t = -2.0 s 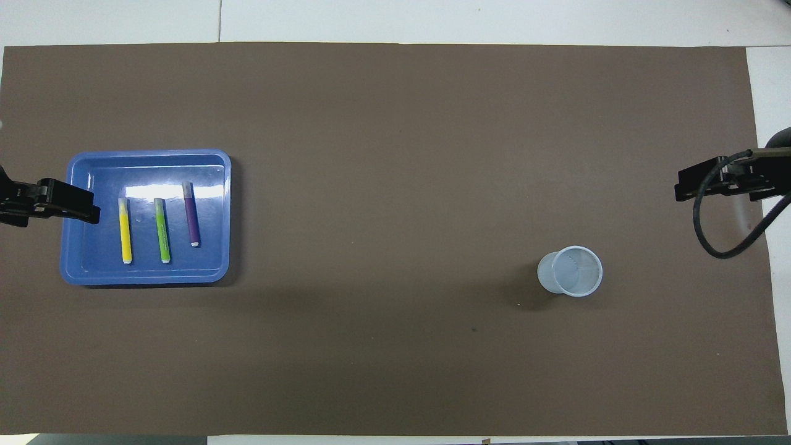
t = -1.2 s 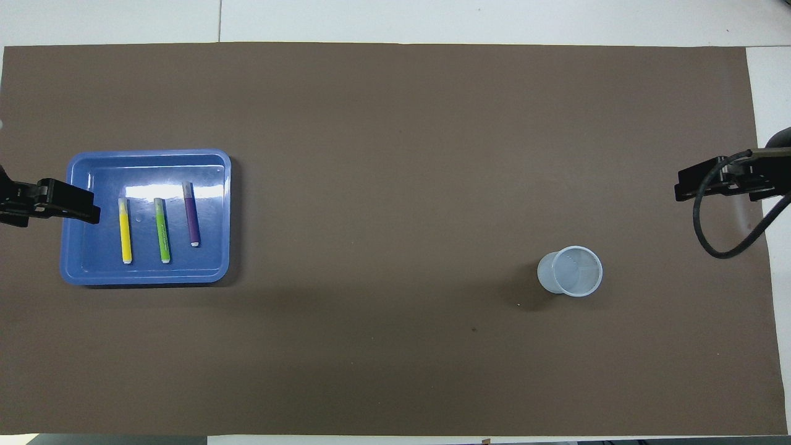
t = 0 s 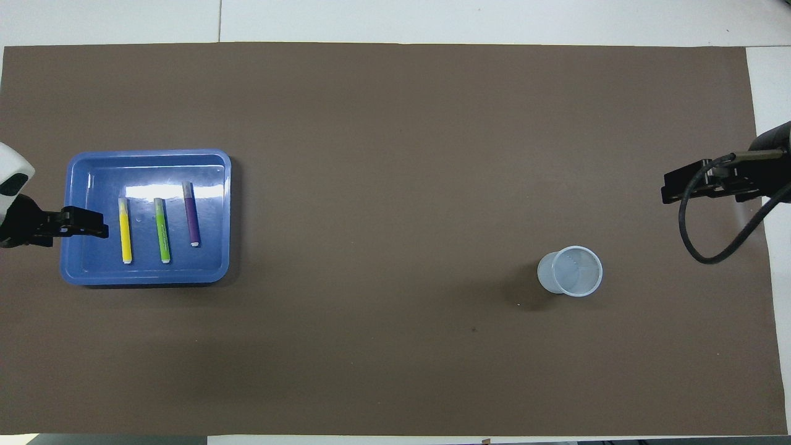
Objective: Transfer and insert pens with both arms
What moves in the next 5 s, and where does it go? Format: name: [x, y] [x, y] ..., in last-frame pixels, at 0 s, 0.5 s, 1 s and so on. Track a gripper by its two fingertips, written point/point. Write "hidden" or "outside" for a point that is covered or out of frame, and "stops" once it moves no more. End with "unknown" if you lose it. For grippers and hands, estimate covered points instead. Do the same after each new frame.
yellow pen: [125, 230] [125, 230] [125, 230] [125, 230] [124, 230] [119, 222] [170, 202] [251, 198] [329, 218] [345, 217] [347, 216]
robot's left gripper: [103, 233]/[50, 241] [136, 220]/[93, 224] [139, 213]/[102, 216] [138, 218]/[109, 220] [130, 220]/[122, 220] [126, 213]/[118, 214] [156, 185]/[149, 191] [246, 182]/[242, 192] [323, 215]/[321, 226] [335, 213]/[335, 224] [339, 213]/[339, 224]
robot's right gripper: [737, 195]/[668, 196] [697, 198]/[636, 196] [622, 200]/[578, 177] [571, 215]/[529, 182] [564, 217]/[524, 182] [564, 218]/[524, 183] [551, 213]/[512, 174] [506, 216]/[470, 170] [438, 220]/[405, 166] [416, 247]/[373, 210] [400, 242]/[373, 223]

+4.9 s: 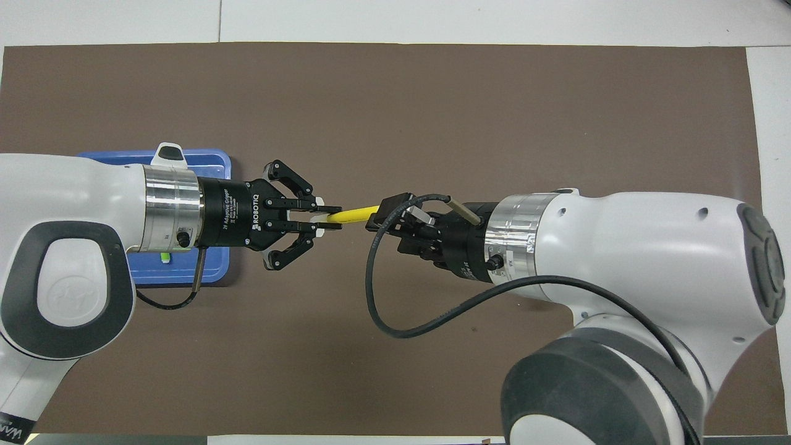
yellow pen: [347, 216] [347, 215] [348, 215] [349, 214] [349, 214] [349, 214] [354, 213] [420, 206] [589, 234] [617, 245] [607, 251]
robot's left gripper: [338, 213]/[339, 225] [339, 213]/[339, 224] [339, 212]/[339, 224] [339, 211]/[340, 223] [339, 211]/[340, 223] [340, 211]/[340, 222] [341, 210]/[341, 222] [330, 185]/[332, 246] [278, 169]/[280, 233] [236, 201]/[217, 251] [174, 204]/[139, 235]
robot's right gripper: [402, 244]/[372, 223] [399, 230]/[372, 210] [391, 225]/[371, 210] [389, 221]/[370, 206] [389, 218]/[371, 204] [387, 214]/[375, 204] [386, 211]/[378, 204] [457, 203]/[449, 198] [615, 220]/[605, 220] [643, 231]/[633, 233] [630, 235]/[620, 237]

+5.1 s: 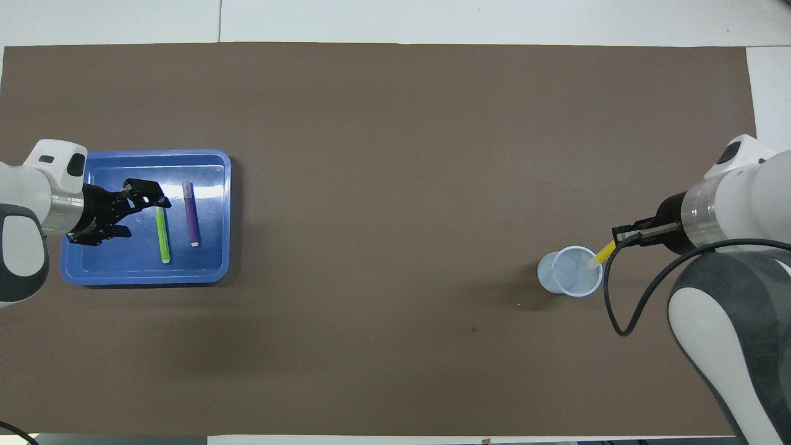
yellow pen: [606, 252] [587, 260] [569, 269] [571, 276] [572, 277] [572, 277] [572, 277] [572, 277] hidden hidden hidden
green pen: [162, 230] [162, 230] [162, 230] [162, 230] [157, 230] [146, 223] [173, 208] [241, 204] [324, 226] [351, 240] [355, 242]
robot's left gripper: [168, 204]/[132, 232] [167, 210]/[124, 217] [175, 216]/[138, 220] [169, 218]/[149, 221] [163, 220]/[156, 220] [152, 212]/[145, 213] [172, 190]/[165, 197] [243, 195]/[240, 205] [320, 221]/[319, 232] [345, 235]/[343, 246] [348, 236]/[346, 247]
robot's right gripper: [628, 237]/[618, 239] [608, 245]/[597, 247] [624, 241]/[583, 249] [593, 228]/[545, 223] [514, 222]/[473, 192] [495, 222]/[455, 189] [475, 221]/[437, 185] [445, 216]/[413, 171] [392, 235]/[352, 195] [392, 237]/[346, 205] [383, 239]/[349, 223]

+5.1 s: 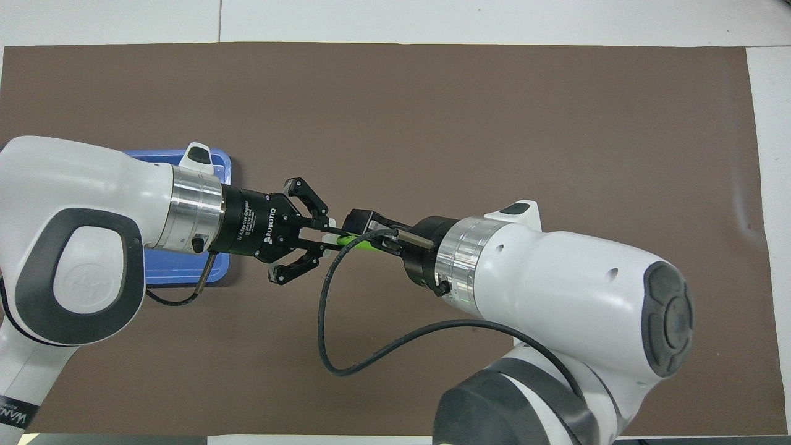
green pen: [355, 242] [355, 242] [377, 236] [431, 220] [561, 230] [582, 254] [572, 262] [566, 270] stops
robot's left gripper: [348, 236]/[346, 247] [348, 236]/[346, 247] [348, 230]/[345, 250] [330, 203]/[318, 264] [280, 206]/[249, 251] [204, 209]/[159, 230] [189, 203]/[146, 212] [208, 202]/[167, 208] [210, 205]/[176, 208] [199, 203]/[190, 204] [197, 200]/[189, 200]
robot's right gripper: [382, 240]/[349, 225] [373, 244]/[356, 236] [371, 244]/[361, 240] [430, 220]/[420, 217] [590, 221]/[579, 223] [606, 239]/[595, 242] [597, 246]/[587, 248] [610, 239]/[574, 248] [602, 253]/[557, 246] [565, 256]/[528, 224] [516, 250]/[481, 210]

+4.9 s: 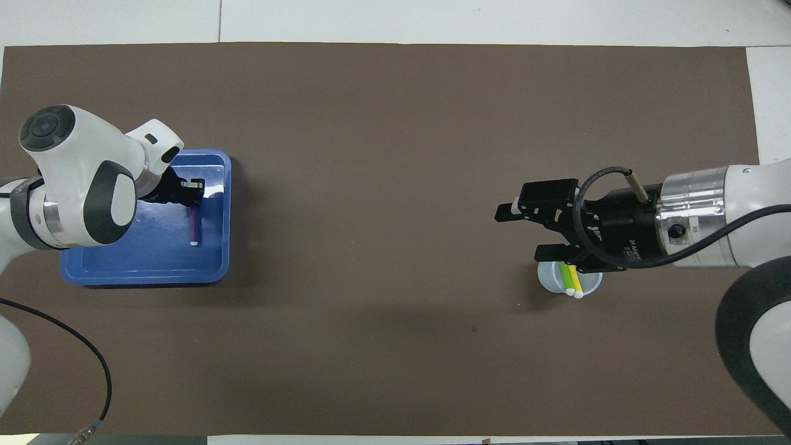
purple pen: [194, 214] [181, 207] [194, 205] [275, 210] [330, 218] [354, 225] [358, 228] [358, 230] [358, 231] [356, 229] [375, 231]
robot's left gripper: [199, 202]/[192, 202] [182, 194]/[175, 195] [190, 185]/[183, 192] [273, 203]/[270, 214] [342, 218]/[340, 229] [345, 220]/[344, 232] [351, 224]/[349, 235] [351, 224]/[349, 236] [351, 225]/[349, 236] [348, 224]/[346, 235] [351, 216]/[346, 246]
robot's right gripper: [535, 254]/[499, 217] [479, 254]/[444, 211] [481, 253]/[447, 210] [464, 253]/[431, 207] [402, 269]/[363, 227] [408, 241]/[373, 208] [401, 233]/[375, 207] [384, 242]/[361, 222] [384, 238]/[365, 222] [380, 233]/[372, 227] [396, 234]/[388, 228]

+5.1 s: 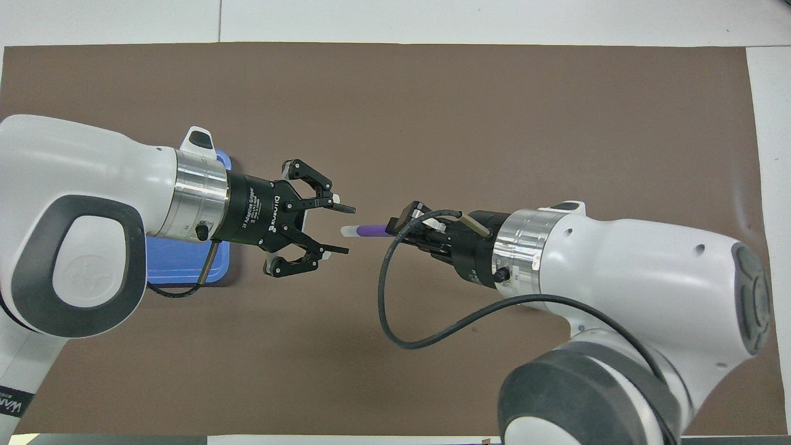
purple pen: [377, 231] [501, 234] [606, 248] [603, 255] [585, 257] [575, 258] stops
robot's left gripper: [351, 213]/[345, 249] [324, 183]/[311, 247] [269, 191]/[244, 245] [201, 201]/[159, 240] [137, 197]/[77, 222] [97, 212]/[26, 221] [110, 206]/[44, 208] [106, 216]/[38, 217] [102, 215]/[34, 216] stops
robot's right gripper: [404, 233]/[396, 227] [534, 230]/[524, 228] [627, 241]/[617, 243] [618, 248]/[609, 251] [624, 247]/[602, 252] [710, 225]/[648, 244] [751, 224]/[682, 244] outside/[720, 227] outside/[725, 215] stops

